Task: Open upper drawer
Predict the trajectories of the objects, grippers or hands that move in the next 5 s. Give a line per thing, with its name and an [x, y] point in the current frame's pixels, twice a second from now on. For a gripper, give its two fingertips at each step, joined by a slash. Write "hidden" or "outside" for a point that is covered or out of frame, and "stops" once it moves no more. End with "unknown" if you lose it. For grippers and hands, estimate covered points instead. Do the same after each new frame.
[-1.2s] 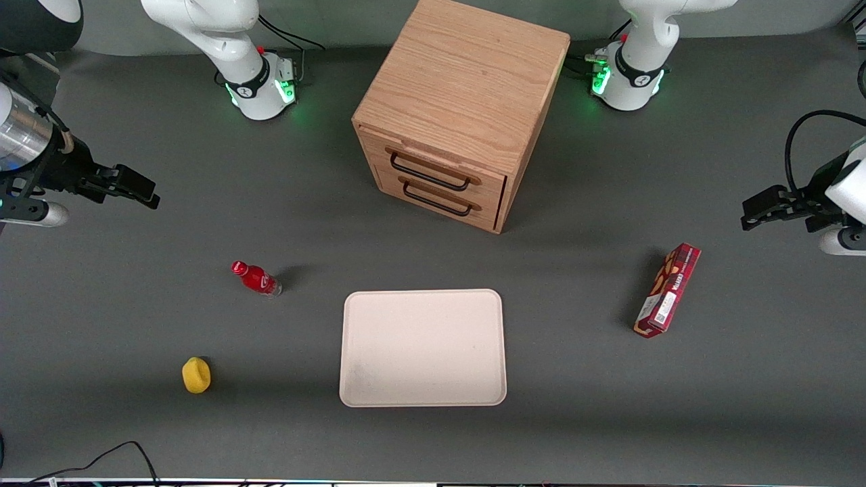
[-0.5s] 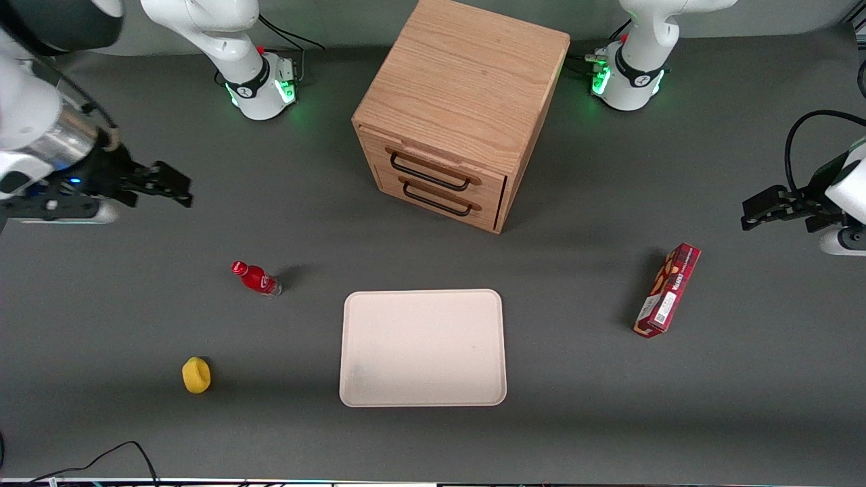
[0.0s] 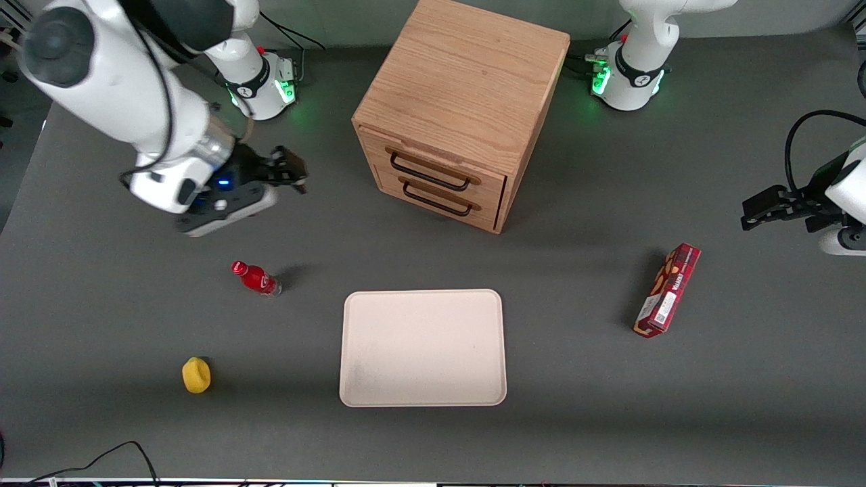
upper wooden drawer with black handle: [455, 112] [455, 112] [455, 112] [455, 112] [455, 112] [448, 127] [439, 146] [431, 165] [423, 183] [416, 200] [412, 210]
gripper: [255, 211]/[303, 190] [369, 213]/[403, 178] [395, 215]/[419, 176] [409, 210]/[430, 171] [413, 217]/[433, 180] [406, 229]/[424, 191] [389, 250]/[407, 212] [379, 271]/[400, 233] [364, 291]/[388, 254] [349, 307]/[373, 269] [338, 315]/[363, 277]

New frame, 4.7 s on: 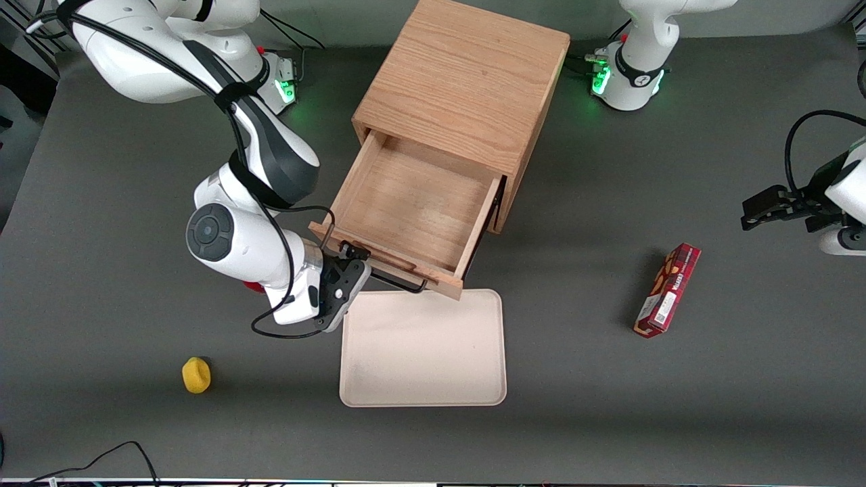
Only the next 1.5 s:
gripper: [345, 310]/[369, 272] [336, 317]/[361, 279] [287, 320]/[320, 279] [143, 232]/[190, 215]

